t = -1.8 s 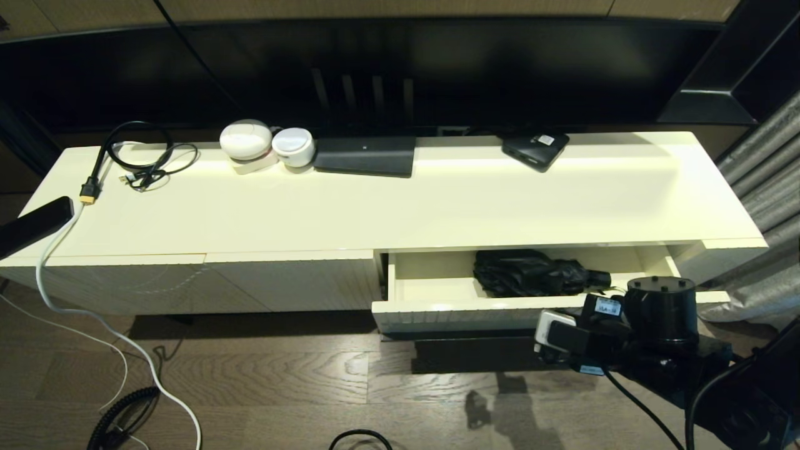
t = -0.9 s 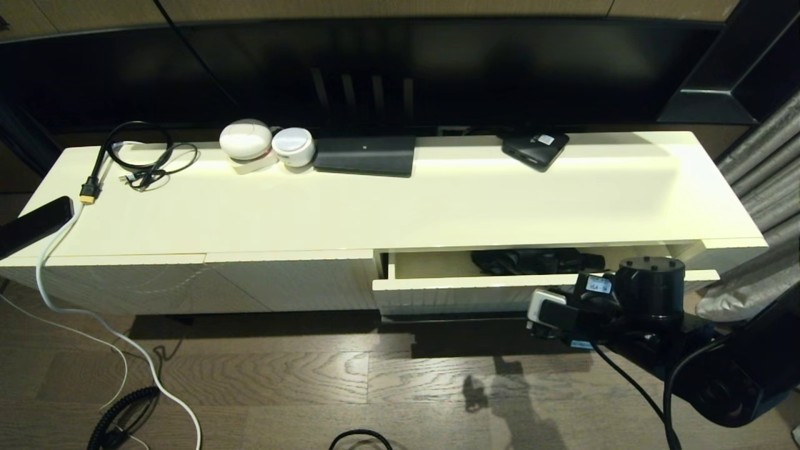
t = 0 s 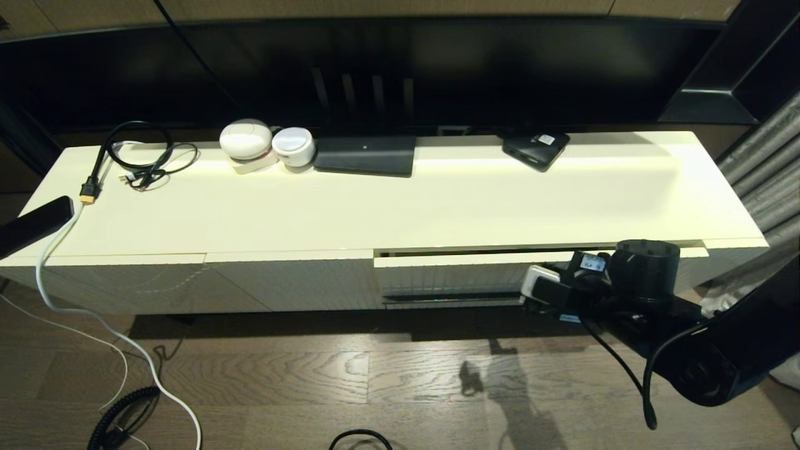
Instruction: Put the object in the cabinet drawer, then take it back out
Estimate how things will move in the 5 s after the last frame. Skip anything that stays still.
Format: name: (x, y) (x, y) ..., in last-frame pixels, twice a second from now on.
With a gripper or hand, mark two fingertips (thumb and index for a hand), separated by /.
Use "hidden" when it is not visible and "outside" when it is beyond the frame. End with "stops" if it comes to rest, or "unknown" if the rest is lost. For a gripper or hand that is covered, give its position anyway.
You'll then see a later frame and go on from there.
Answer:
robot's right gripper: (544, 267)/(545, 266) (580, 281)/(580, 280) (675, 348)/(676, 346) outside outside (723, 440)/(720, 402) (623, 399)/(609, 335) (572, 381)/(557, 317) (548, 377)/(536, 317) (539, 364)/(531, 309) (532, 359)/(526, 306)

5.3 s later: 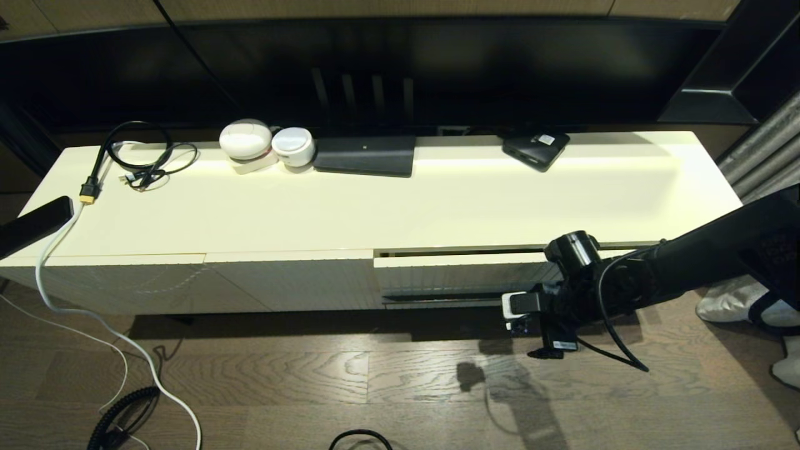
cream cabinet drawer: (522, 239) (522, 239) (522, 239) (522, 239) (522, 239) (522, 238) (522, 237) (524, 242) (528, 256) (531, 269) (532, 271)
black folded umbrella: hidden hidden hidden hidden hidden hidden hidden (529, 248) (531, 256) (534, 267) (535, 270)
robot's right gripper: (531, 354)/(525, 301) (525, 345)/(521, 294) (523, 348)/(519, 298) (522, 349)/(519, 299) (526, 346)/(521, 294) (529, 343)/(522, 291) (523, 338)/(518, 289) (527, 351)/(520, 301) (532, 370)/(524, 318) (542, 391)/(532, 335) (548, 377)/(539, 319)

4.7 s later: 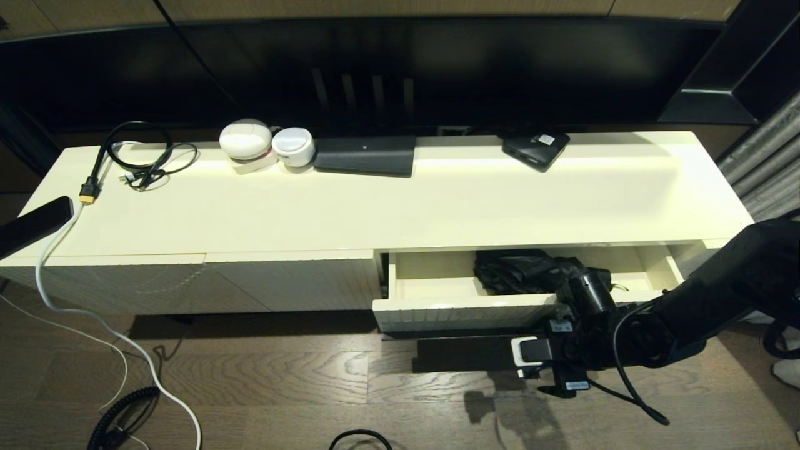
cream cabinet drawer: (532, 273) (532, 270) (531, 267) (531, 267) (531, 267) (531, 267) (531, 267) (533, 272) (535, 284) (537, 294) (541, 310)
black folded umbrella: (535, 271) (534, 269) (534, 267) (534, 267) (534, 267) (534, 267) (534, 267) (535, 271) (538, 282) (541, 292) (545, 307)
robot's right gripper: (543, 390)/(533, 334) (562, 368)/(554, 321) (656, 384)/(655, 382) (640, 338)/(640, 337) (584, 293)/(584, 291) (571, 288)/(571, 287) (565, 277)/(565, 276) (565, 287)/(565, 286) (568, 306)/(567, 305) (576, 327)/(575, 326) (583, 353)/(583, 352)

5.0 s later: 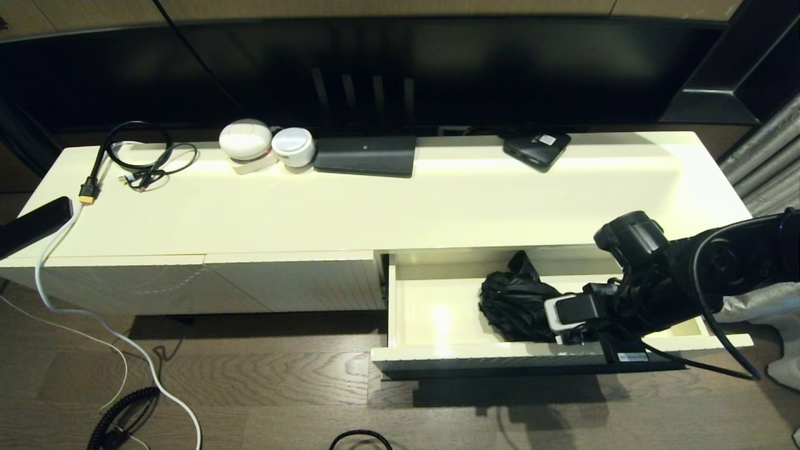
robot's right gripper: (583, 353)/(583, 352) (585, 367)/(585, 365) (582, 329)/(582, 327) (604, 288)/(604, 286) (605, 329)/(594, 292) (580, 334)/(564, 283) (576, 334)/(559, 280) (573, 340)/(555, 286) (562, 334)/(547, 280) (558, 337)/(545, 283) (557, 347)/(542, 293)

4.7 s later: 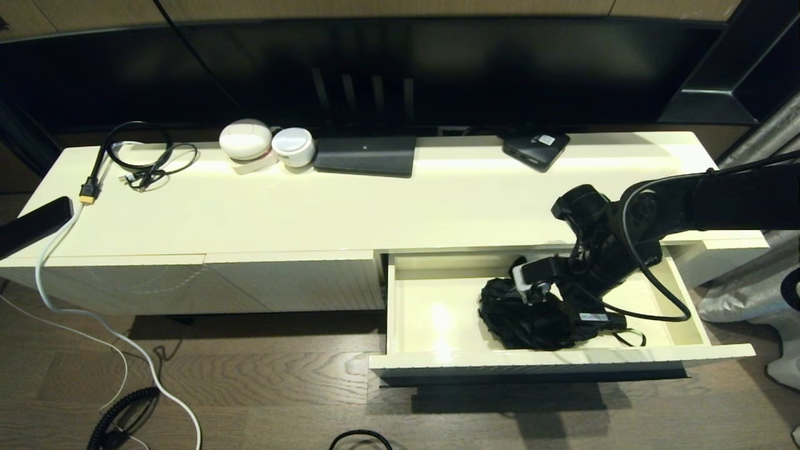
black folded umbrella: (546, 314) (546, 314) (546, 314) (546, 314) (545, 317) (558, 310) (576, 298) (591, 284) (577, 254) (562, 224) (548, 198)
robot's right gripper: (559, 342)/(544, 288) (553, 346)/(539, 293) (547, 346)/(535, 294) (544, 345)/(533, 297) (537, 328)/(534, 314) (541, 323)/(541, 321) (570, 316)/(570, 313) (604, 281)/(603, 278) (603, 215)/(603, 212) (552, 184)/(553, 181) (543, 200)/(545, 186)

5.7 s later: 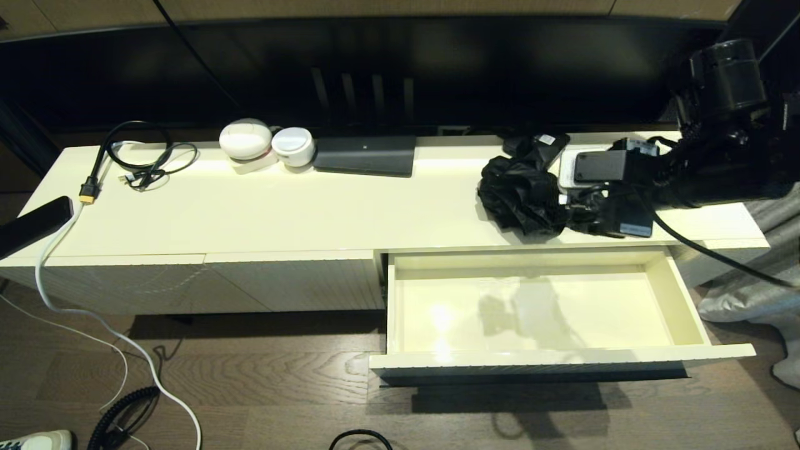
cream cabinet drawer: (542, 316) (542, 316) (542, 316) (542, 316) (542, 316) (542, 316) (542, 316) (542, 316) (541, 311) (540, 303) (536, 289)
black smartphone: (28, 229) (28, 229) (28, 229) (28, 229) (29, 228) (21, 234) (12, 241) stops
human hand: outside outside outside outside (11, 257)/(20, 214) (6, 256)/(13, 218) (0, 255)/(5, 222) (0, 256)/(15, 224) outside outside outside
robot's right gripper: (576, 227)/(584, 170) (632, 339)/(632, 300) (668, 441)/(667, 438) outside (594, 444)/(594, 442) (588, 408)/(588, 406) (589, 399)/(589, 397) (567, 377)/(567, 375) (557, 366)/(557, 364) (553, 356)/(553, 355) (552, 335)/(552, 334)

